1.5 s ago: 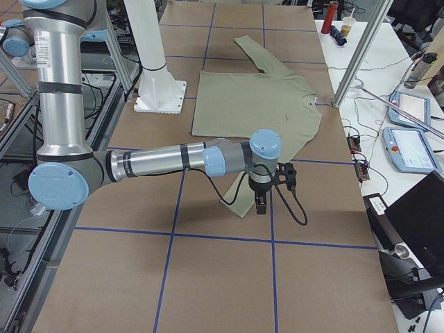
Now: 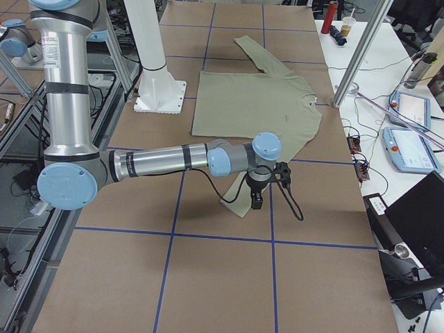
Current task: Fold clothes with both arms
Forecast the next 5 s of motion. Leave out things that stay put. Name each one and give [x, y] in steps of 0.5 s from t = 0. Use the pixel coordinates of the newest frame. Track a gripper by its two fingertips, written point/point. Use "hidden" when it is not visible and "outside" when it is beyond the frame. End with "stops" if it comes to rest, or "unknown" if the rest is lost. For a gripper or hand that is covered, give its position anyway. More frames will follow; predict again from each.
olive green long-sleeve shirt: [258, 114] [258, 114] [258, 114] [258, 114] [258, 114] [258, 114] [258, 114] [258, 112] [259, 108] [258, 105] [257, 103]
robot's right gripper: [251, 185]/[253, 206] [251, 192]/[253, 212] [249, 198]/[249, 216] [244, 204]/[243, 221] [241, 209]/[241, 221] [245, 208]/[245, 216] [243, 213]/[243, 213] [251, 186]/[251, 186] [273, 122]/[272, 122] [279, 68]/[279, 68] [270, 60]/[270, 60]

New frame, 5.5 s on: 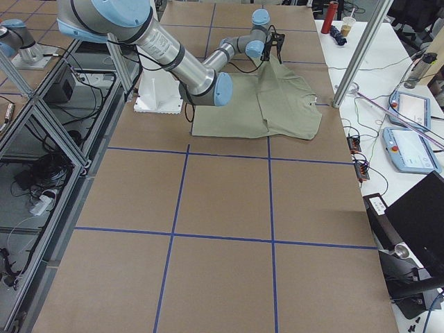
robot's left gripper: [254, 1]/[251, 5] [254, 5]/[252, 9] [252, 19]/[251, 22] [252, 27]/[250, 32] [250, 31]/[249, 36] [247, 33]/[247, 37] [246, 34]/[246, 38] [245, 35]/[245, 39] [245, 35]/[245, 39] [244, 37]/[244, 40] [245, 39]/[245, 39]
robot's right gripper: [267, 60]/[267, 61] [270, 51]/[268, 60] [282, 66]/[276, 80] [285, 93]/[279, 110] [285, 100]/[278, 117] [285, 100]/[278, 117] [284, 100]/[277, 117] stops

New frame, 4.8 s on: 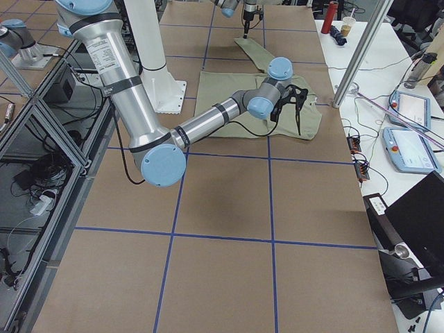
robot's left gripper: [244, 39]/[244, 40] [246, 38]/[246, 38] [255, 40]/[255, 40] [260, 64]/[260, 64] [268, 93]/[268, 93] [275, 106]/[275, 106] [276, 108]/[277, 109] [266, 99]/[268, 100] [259, 85]/[261, 86] [250, 70]/[251, 70] [250, 67]/[251, 67]
robot's right gripper: [283, 103]/[276, 120] [283, 104]/[276, 121] [281, 119]/[276, 137] [279, 135]/[275, 153] [278, 137]/[274, 156] [277, 136]/[273, 155] [276, 135]/[272, 154] [270, 130]/[264, 148] [241, 122]/[234, 137] [213, 123]/[203, 136] [202, 129]/[193, 138]

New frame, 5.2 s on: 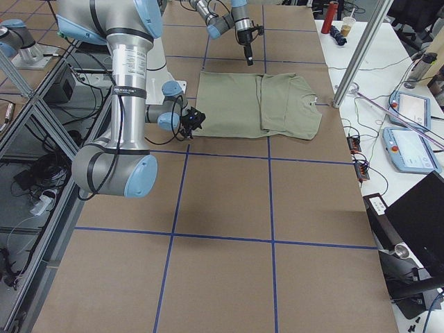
robot's left gripper: [250, 67]/[251, 66] [249, 66]/[250, 65] [249, 65]/[250, 64] [247, 64]/[248, 63] [223, 65]/[227, 66] [205, 67]/[209, 72] [201, 70]/[205, 76] [201, 72]/[203, 76] [202, 74]/[202, 75] [200, 70]/[200, 70] [192, 62]/[192, 62]
robot's right gripper: [200, 129]/[192, 138] [198, 130]/[191, 138] [197, 131]/[191, 136] [194, 131]/[194, 131] [194, 127]/[194, 127] [194, 127]/[194, 127] [195, 127]/[194, 127] [195, 126]/[195, 127] [196, 127]/[196, 127] [196, 124]/[196, 124] [188, 117]/[188, 117]

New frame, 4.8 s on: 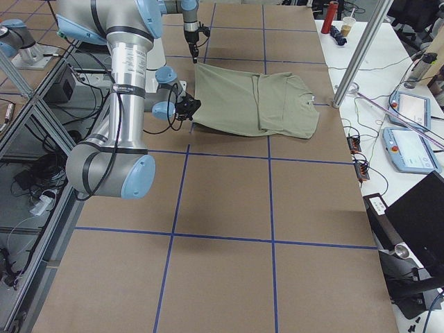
olive green long-sleeve shirt: [253, 103] [256, 102] [259, 102] [264, 102] [271, 103] stops
robot's left gripper: [196, 65]/[196, 65] [189, 58]/[189, 58] [204, 53]/[204, 53] [244, 53]/[244, 53] [272, 56]/[272, 56] [279, 64]/[279, 64] [281, 66]/[281, 66] [284, 65]/[284, 65] [287, 64]/[287, 64] stops
robot's right gripper: [192, 120]/[192, 121] [183, 113]/[183, 113] [202, 115]/[202, 115] [246, 120]/[246, 120] [282, 125]/[282, 125] [296, 129]/[296, 129] [298, 130]/[298, 130] [297, 130]/[297, 130] [297, 131]/[297, 131] [298, 128]/[296, 132] [289, 117]/[285, 126]

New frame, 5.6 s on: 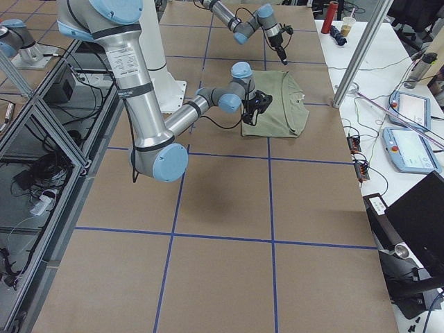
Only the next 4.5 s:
olive green long-sleeve shirt: [273, 104] [273, 104] [273, 104] [273, 104] [273, 104] [272, 104] [265, 106] [251, 110] [237, 114] [227, 117]
robot's left gripper: [284, 64]/[285, 66] [284, 63]/[286, 65] [286, 61]/[288, 63] [286, 60]/[288, 63] [286, 60]/[288, 63] [286, 60]/[288, 63] [286, 60]/[288, 62] [283, 60]/[285, 62] [263, 61]/[265, 61] [248, 66]/[251, 66]
robot's right gripper: [260, 114]/[253, 125] [252, 118]/[244, 129] [249, 124]/[240, 134] [250, 127]/[243, 136] [254, 128]/[248, 135] [250, 128]/[250, 128] [223, 114]/[223, 114] [197, 117]/[197, 117] [171, 120]/[170, 121] [180, 116]/[171, 127]

